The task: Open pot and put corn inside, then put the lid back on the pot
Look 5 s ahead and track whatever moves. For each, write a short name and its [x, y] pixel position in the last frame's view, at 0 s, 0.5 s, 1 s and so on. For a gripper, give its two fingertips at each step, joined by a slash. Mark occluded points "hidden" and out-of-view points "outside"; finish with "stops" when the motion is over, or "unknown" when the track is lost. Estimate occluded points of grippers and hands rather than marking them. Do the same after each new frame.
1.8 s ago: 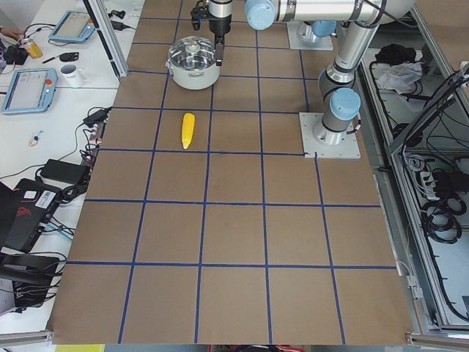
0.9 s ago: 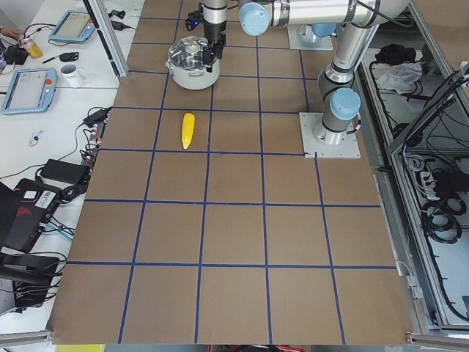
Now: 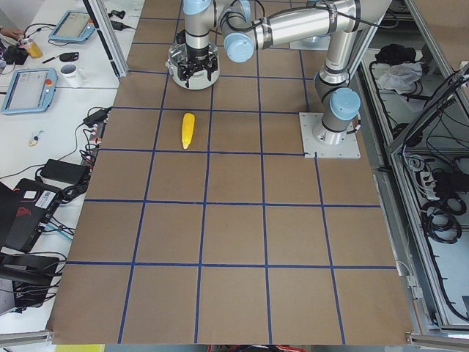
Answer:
yellow corn cob: [188, 130] [188, 130] [188, 130] [188, 130] [188, 130] [187, 129] [186, 127] [184, 119] [182, 102] [182, 96] [182, 95]
robot's left gripper: [188, 87]/[208, 81] [180, 108]/[201, 103] [174, 121]/[194, 117] [176, 128]/[195, 126] [179, 132]/[197, 129] [180, 134]/[198, 131] [183, 135]/[192, 133] [178, 117]/[186, 116] [177, 104]/[185, 104] [178, 99]/[186, 99] [179, 99]/[186, 99]
robot's right gripper: outside outside outside outside outside outside outside outside [192, 20]/[194, 9] [189, 42]/[191, 31] [189, 49]/[191, 38]

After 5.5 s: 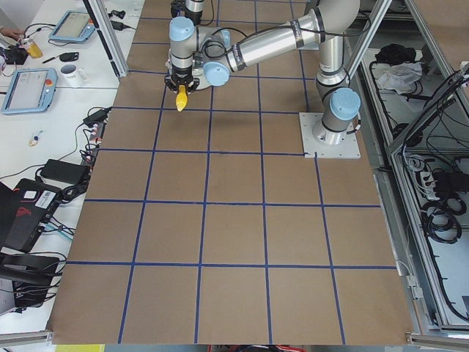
yellow corn cob: [182, 95] [182, 90] [183, 85] [186, 75] [189, 63] [191, 51] [193, 51] [195, 56] [194, 59] stops
glass pot lid: [193, 52] [192, 50] [192, 49] [195, 36] [198, 22] hidden hidden hidden hidden hidden hidden
robot's left gripper: [179, 97]/[186, 97] [179, 93]/[187, 93] [180, 88]/[187, 89] [181, 83]/[188, 84] [187, 63]/[194, 64] [187, 47]/[193, 48] [189, 51]/[195, 51] [190, 55]/[197, 55] [186, 53]/[201, 51] [183, 50]/[200, 45] [180, 54]/[193, 45]
robot's right gripper: [188, 51]/[190, 41] [188, 50]/[190, 44] [188, 49]/[189, 44] [191, 29]/[191, 23] outside outside stops

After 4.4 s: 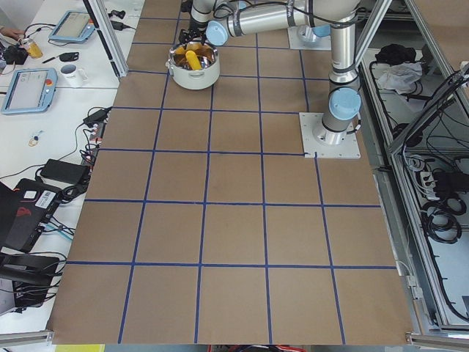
glass pot lid: hidden hidden hidden [203, 18] [197, 44] [195, 49] [194, 51] stops
robot's left gripper: [184, 50]/[201, 46] [179, 53]/[194, 44] [189, 59]/[198, 47] [207, 54]/[210, 40] [213, 54]/[215, 41] [215, 56]/[216, 42] [217, 56]/[218, 42] [220, 56]/[221, 41] [219, 59]/[220, 45] stops
robot's right gripper: outside outside outside [198, 19]/[197, 13] [194, 41]/[194, 36] [192, 48]/[192, 42] [190, 49]/[190, 43] stops

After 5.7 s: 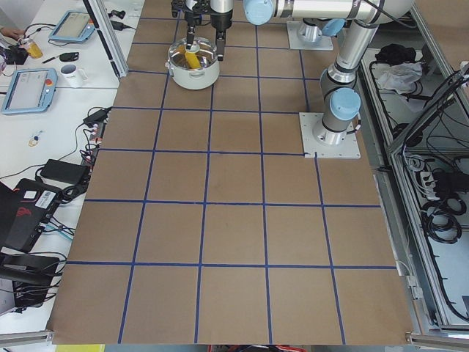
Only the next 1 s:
robot's right gripper: [188, 49]/[188, 39] [197, 25]/[198, 14] outside

